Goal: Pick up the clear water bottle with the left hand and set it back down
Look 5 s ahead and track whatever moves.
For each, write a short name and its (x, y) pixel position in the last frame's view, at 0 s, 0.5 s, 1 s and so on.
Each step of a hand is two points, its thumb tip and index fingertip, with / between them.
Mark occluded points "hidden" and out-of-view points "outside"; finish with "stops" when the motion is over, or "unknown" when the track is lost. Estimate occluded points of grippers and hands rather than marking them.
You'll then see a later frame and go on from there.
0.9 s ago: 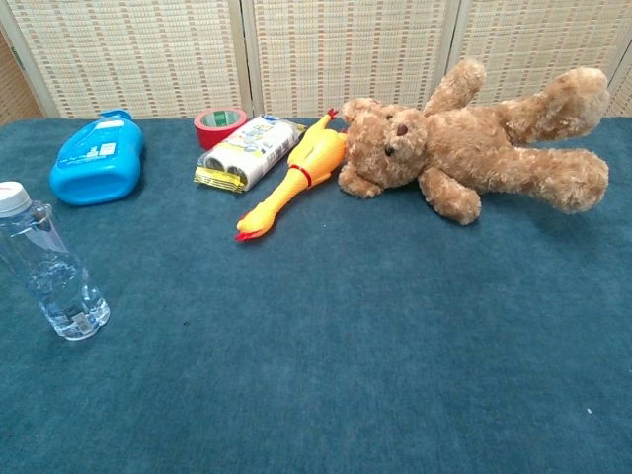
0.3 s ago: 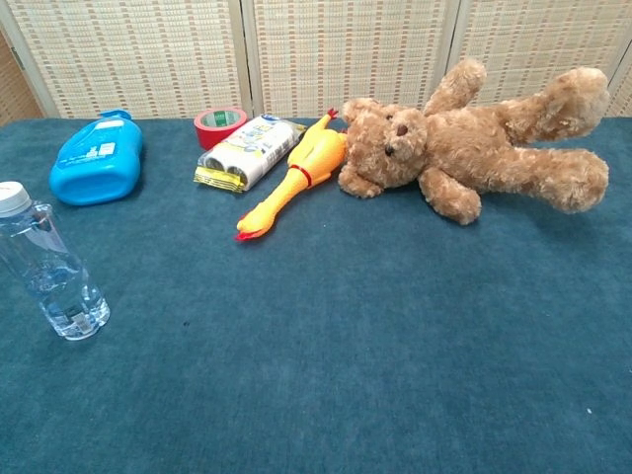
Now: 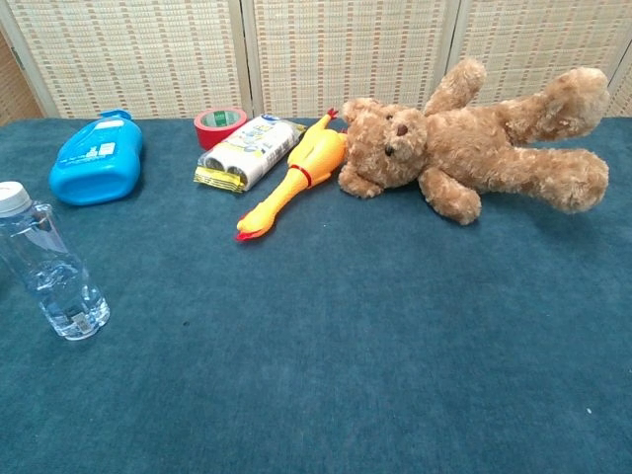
clear water bottle with white cap: (50, 268) (50, 268) (85, 263) (75, 247) (51, 204) (33, 151) (35, 132) (24, 170) (37, 162) (41, 144) (16, 91)
left black robot hand: outside (17, 290)/(22, 215) (80, 275)/(93, 199) (84, 248)/(84, 186) (72, 200)/(64, 144) (54, 148)/(46, 93) (24, 104)/(20, 63) (45, 166)/(34, 110) (56, 156)/(44, 104) (42, 125)/(30, 80) (23, 72)/(7, 25)

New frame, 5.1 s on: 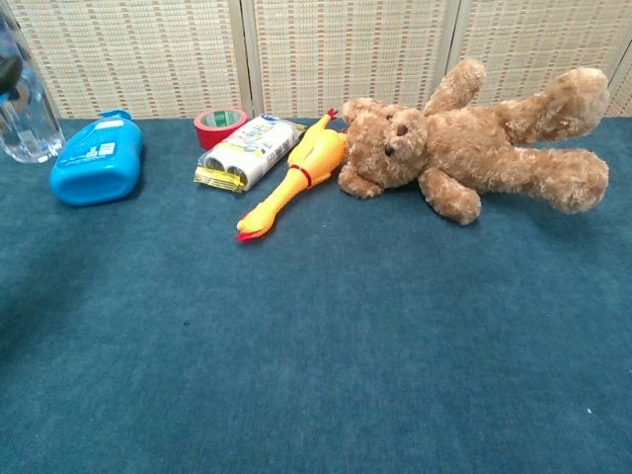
clear water bottle with white cap: (10, 79) (20, 97) (30, 131) (53, 200) (53, 212) (54, 215) (49, 215) (43, 216) (39, 217) stops
left black robot hand: (19, 60)/(2, 13) (35, 84)/(17, 31) (47, 123)/(28, 70) (77, 199)/(49, 150) (80, 209)/(50, 150) (78, 218)/(46, 158) (74, 225)/(45, 149) (65, 219)/(40, 134) (48, 204)/(28, 113) (32, 196)/(16, 97) outside

